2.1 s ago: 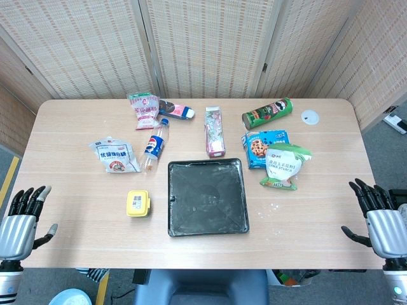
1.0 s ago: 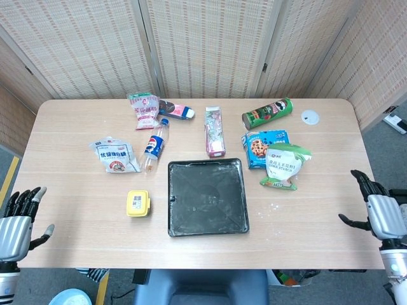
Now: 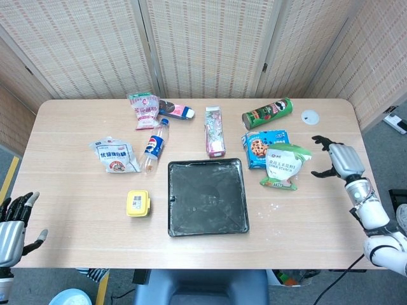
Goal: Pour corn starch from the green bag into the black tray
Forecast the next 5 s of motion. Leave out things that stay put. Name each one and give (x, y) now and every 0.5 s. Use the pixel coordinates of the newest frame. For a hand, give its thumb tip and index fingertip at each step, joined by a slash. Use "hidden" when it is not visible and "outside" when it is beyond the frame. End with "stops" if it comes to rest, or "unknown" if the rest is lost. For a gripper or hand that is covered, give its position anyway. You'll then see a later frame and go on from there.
green corn starch bag: (285, 165) (285, 165) (280, 170) (272, 181) (268, 199) (266, 214) (264, 223) (263, 231) stops
left robot hand: (46, 231)/(38, 193) (48, 232)/(40, 194) (48, 233)/(40, 196) (47, 234)/(39, 197) (48, 235)/(40, 197) (48, 236)/(40, 199) (48, 235)/(41, 198) (48, 236)/(41, 198) (46, 238)/(39, 200) stops
right robot hand: (312, 172)/(312, 137) (307, 168)/(306, 140) (297, 176)/(297, 149) (284, 190)/(285, 162) (280, 211)/(274, 184) (278, 225)/(269, 199) (286, 219)/(274, 189) (287, 218)/(267, 186) (276, 221)/(248, 197) (272, 220)/(245, 204) (265, 220)/(239, 210)

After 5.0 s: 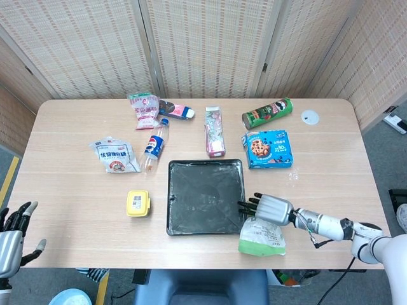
green corn starch bag: (262, 231) (262, 231) (261, 230) (260, 228) (256, 216) (246, 196) (235, 184) (231, 175) (232, 170) stops
right robot hand: (265, 220)/(239, 210) (262, 220)/(249, 213) (262, 218)/(250, 211) (263, 215)/(252, 208) (260, 205)/(250, 196) (251, 186)/(241, 174) (237, 175)/(227, 161) (233, 166)/(219, 155) (232, 162)/(218, 151) stops

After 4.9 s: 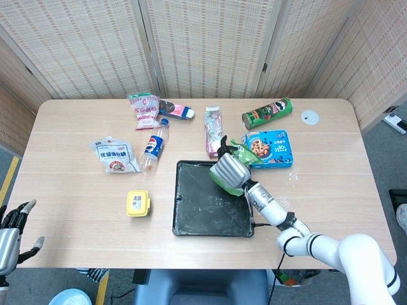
green corn starch bag: (234, 170) (237, 171) (235, 169) (231, 170) (231, 177) (233, 180) (236, 179) (236, 184) (247, 186) (265, 187) (261, 185)
left robot hand: (43, 238)/(35, 201) (44, 238)/(36, 201) (44, 238)/(36, 201) (44, 238)/(37, 202) (45, 238)/(38, 202) (47, 237)/(40, 201) (49, 237)/(42, 200) (50, 237)/(43, 200) (52, 237)/(47, 199) (57, 236)/(52, 198) (55, 236)/(50, 198)
right robot hand: (233, 163)/(220, 151) (237, 164)/(223, 153) (234, 163)/(223, 151) (233, 165)/(224, 152) (238, 174)/(231, 156) (244, 181)/(239, 161) (245, 185)/(243, 164) (241, 191)/(241, 169) (251, 194)/(252, 171) (268, 196)/(270, 173) (266, 197)/(269, 174)

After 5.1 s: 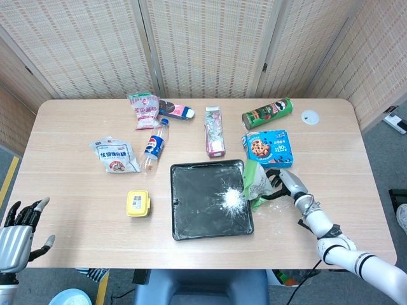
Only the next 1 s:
right robot hand: (263, 197)/(266, 173) (267, 198)/(270, 162) (292, 200)/(294, 161)

